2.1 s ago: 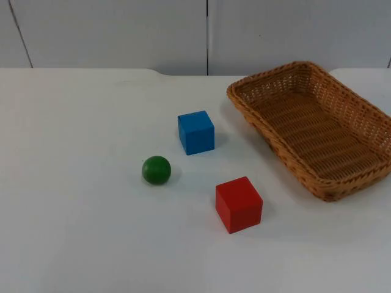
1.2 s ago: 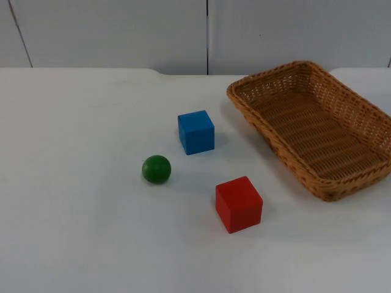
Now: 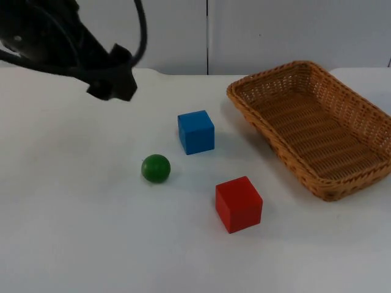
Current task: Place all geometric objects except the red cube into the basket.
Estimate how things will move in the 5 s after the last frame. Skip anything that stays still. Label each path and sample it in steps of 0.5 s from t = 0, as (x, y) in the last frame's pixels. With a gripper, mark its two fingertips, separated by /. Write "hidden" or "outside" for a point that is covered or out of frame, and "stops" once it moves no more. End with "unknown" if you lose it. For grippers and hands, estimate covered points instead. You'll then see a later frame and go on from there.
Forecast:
green ball: (156, 169) (156, 169) (156, 169) (156, 169) hidden (160, 125) (166, 10) hidden hidden (336, 169) (339, 169)
left gripper: (110, 96)/(70, 66) (142, 136)/(105, 106) (168, 169)/(133, 140) (169, 178)/(136, 150) (168, 181)/(141, 158) (170, 129)/(149, 116) (176, 15)/(153, 3) (315, 59)/(291, 40) (333, 89)/(302, 65) (351, 119)/(313, 91) outside

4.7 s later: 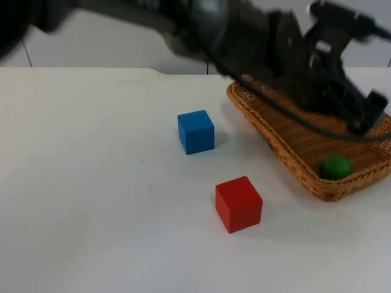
green ball: (336, 169) (341, 169) stops
blue cube: (196, 132) (196, 132) (196, 132) (196, 132) (196, 132) (196, 132) (196, 132) (196, 131) (191, 78) (185, 0) hidden

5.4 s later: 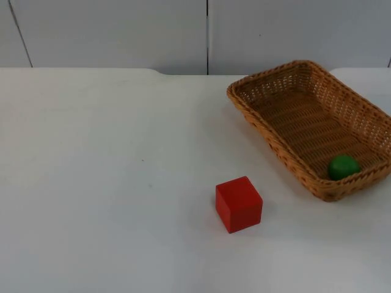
blue cube: hidden (304, 73) (288, 109) (288, 113) stops
right gripper: outside (286, 74)/(319, 66) (273, 112)/(306, 101) (272, 122)/(313, 104) outside outside outside outside outside outside outside

